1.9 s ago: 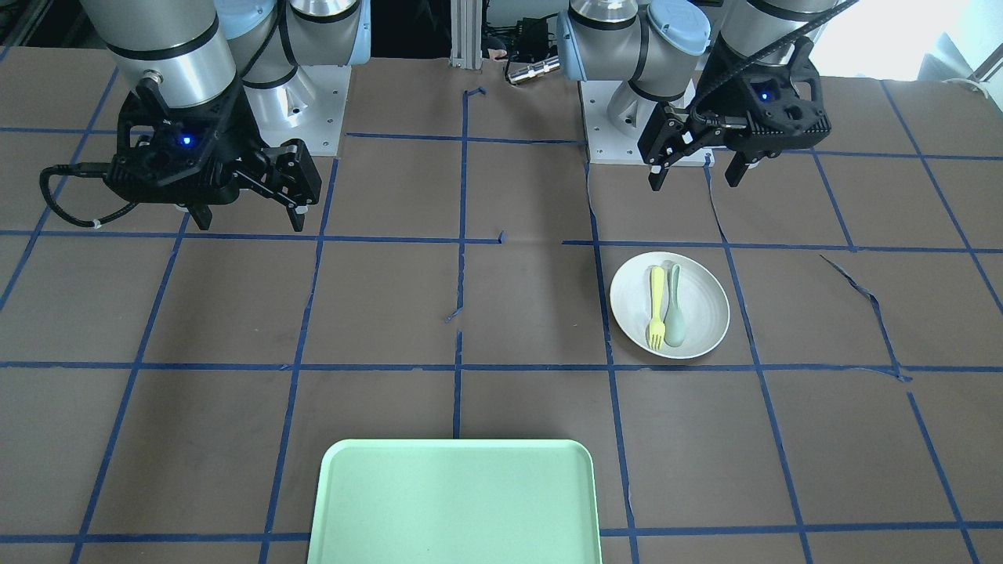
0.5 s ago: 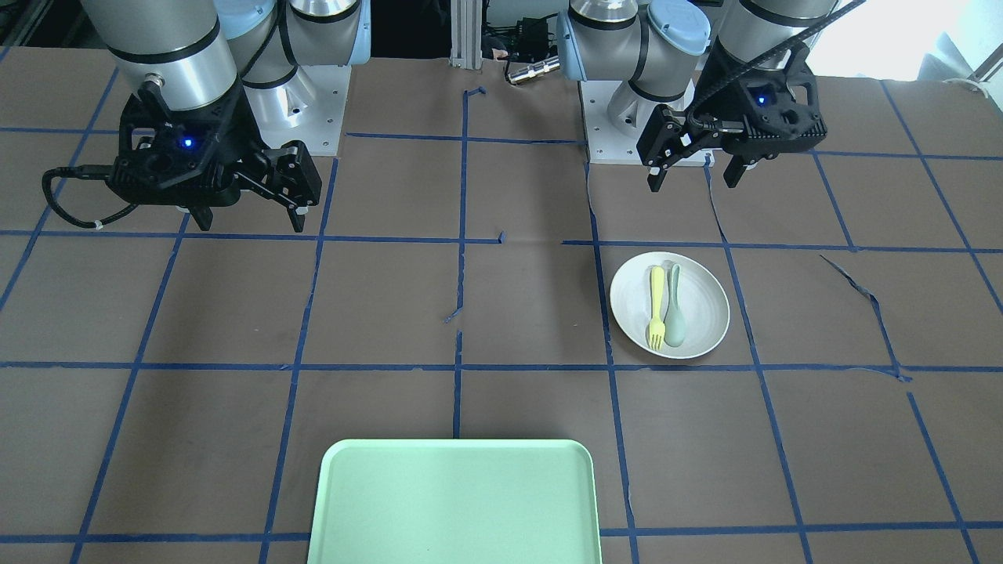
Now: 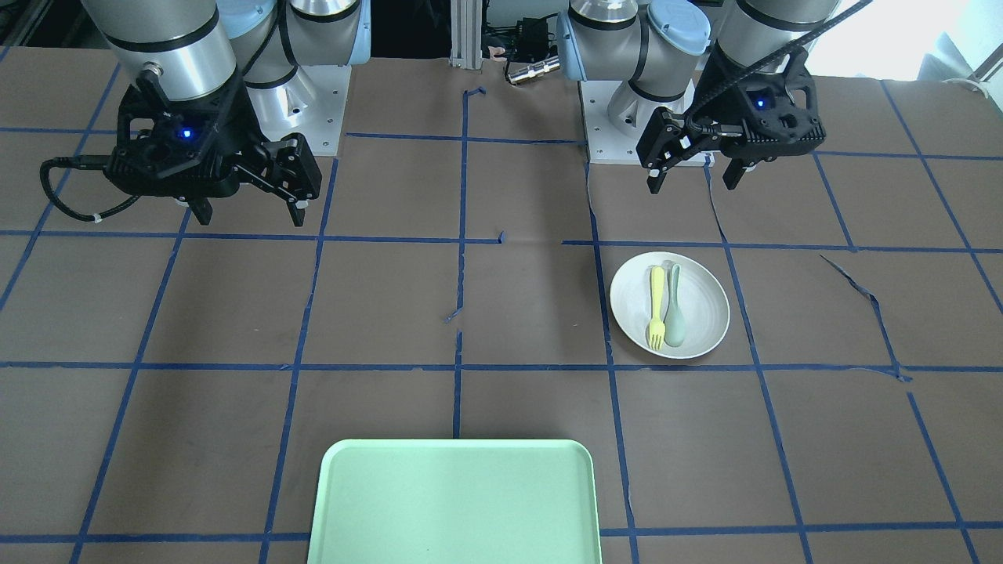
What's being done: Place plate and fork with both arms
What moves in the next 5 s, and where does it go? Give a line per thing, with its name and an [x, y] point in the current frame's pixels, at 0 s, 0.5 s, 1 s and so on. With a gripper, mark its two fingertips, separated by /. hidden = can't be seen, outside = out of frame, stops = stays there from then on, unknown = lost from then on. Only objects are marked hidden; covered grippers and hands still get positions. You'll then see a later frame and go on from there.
white round plate: [669, 306] [669, 306] [669, 306] [669, 306] [669, 306] [672, 303] [674, 306] [667, 329] [624, 382] [576, 440] [527, 498]
yellow plastic fork: [657, 307] [657, 307] [657, 307] [657, 307] [657, 307] [659, 305] [660, 308] [653, 330] [611, 384] [563, 443] [516, 502]
pale green spoon: [675, 306] [675, 306] [675, 306] [675, 306] [675, 306] [677, 304] [679, 307] [672, 329] [632, 382] [586, 440] [540, 498]
robot's left gripper: [723, 186]/[654, 190] [724, 187]/[654, 191] [750, 206]/[684, 209] [776, 254]/[725, 252] [748, 286]/[707, 284] [734, 297]/[707, 296] [727, 304]/[724, 304] [717, 321]/[715, 321] [701, 350]/[699, 350] [654, 405]/[652, 405] [599, 484]/[596, 485]

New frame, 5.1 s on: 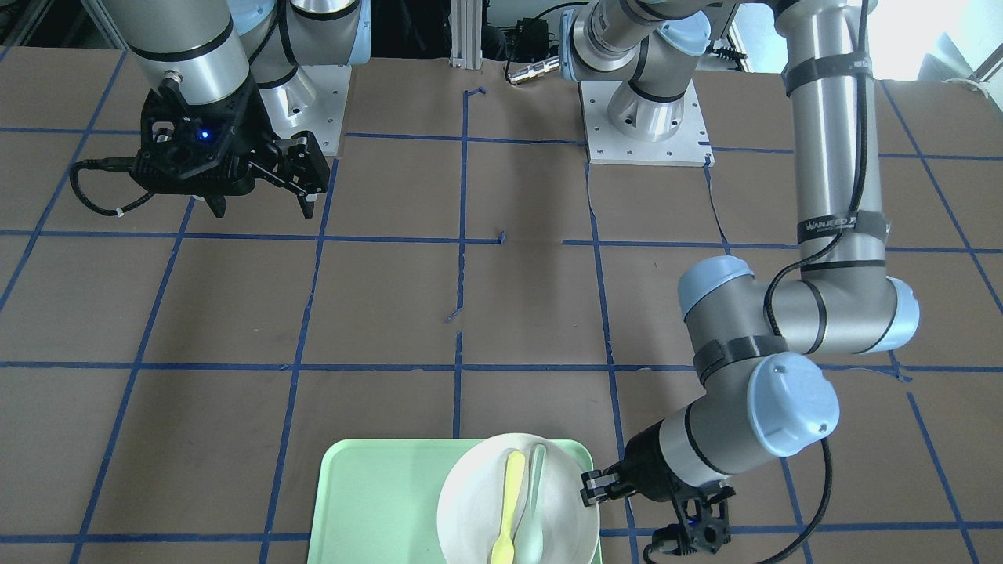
white round plate: [519, 508] [489, 536] [477, 543] [467, 547] stops
yellow plastic fork: [508, 512] [479, 539] [469, 547] [461, 553] stops
pale green spoon: [533, 508] [501, 535] [490, 541] [481, 545] stops
robot's left gripper: [589, 495]/[587, 496] [545, 529]/[542, 530] [532, 532]/[529, 533] [555, 510]/[524, 522] [633, 447]/[575, 464] [669, 320]/[599, 333] [670, 236]/[597, 245] stops
robot's right gripper: [308, 215]/[228, 214] [308, 215]/[228, 214] [308, 215]/[228, 214] [308, 215]/[228, 214] [310, 215]/[229, 214] [310, 216]/[230, 215] [308, 218]/[227, 217] [308, 233]/[227, 232] [359, 316]/[281, 321] [451, 480]/[381, 481] [472, 519]/[425, 522]

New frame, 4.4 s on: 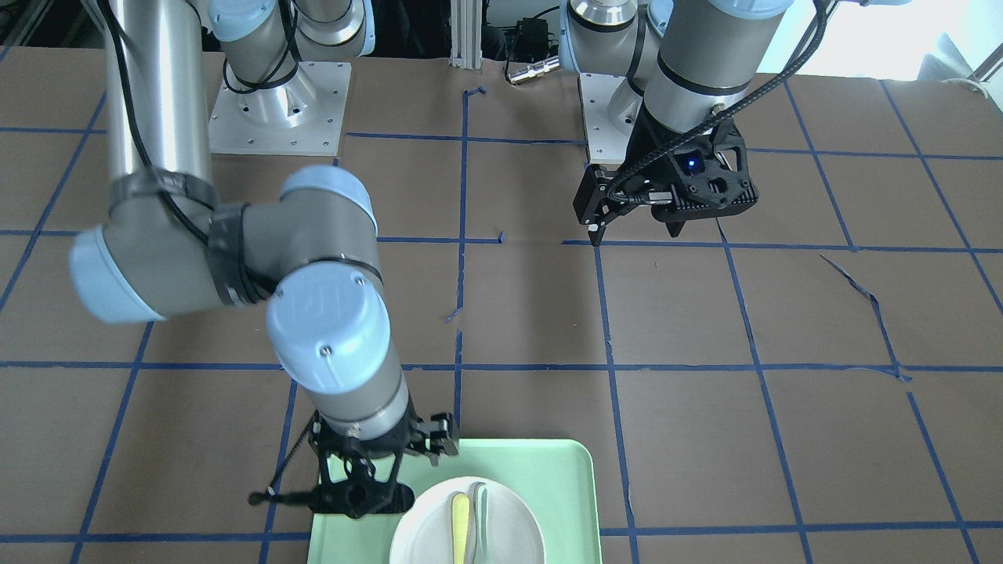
yellow plastic fork: [461, 553] [461, 553] [461, 553] [461, 553] [461, 553] [461, 553] [456, 552] [445, 550] [407, 551] [363, 553] [360, 553]
robot's right gripper: [431, 452]/[359, 453] [475, 518]/[420, 520] [466, 520]/[436, 521] [476, 519]/[448, 521] [476, 518]/[448, 520] [472, 519]/[448, 521] [465, 516]/[448, 517] [460, 516]/[443, 517] [395, 526]/[377, 527] [369, 517]/[352, 518] [376, 495]/[324, 499]

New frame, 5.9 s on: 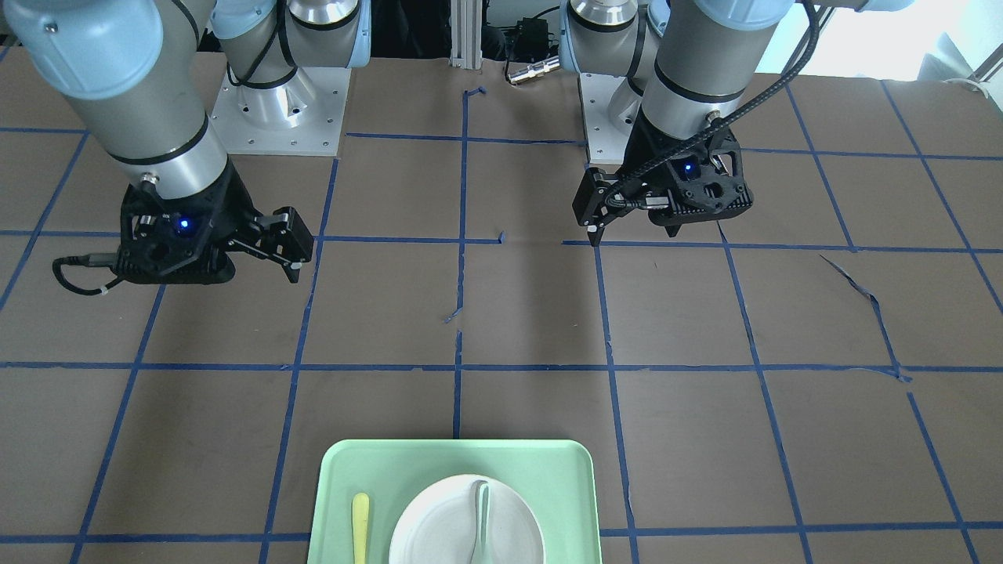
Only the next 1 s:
robot's right gripper: [294, 276]/[214, 277] [285, 229]/[204, 227] [286, 224]/[205, 222]

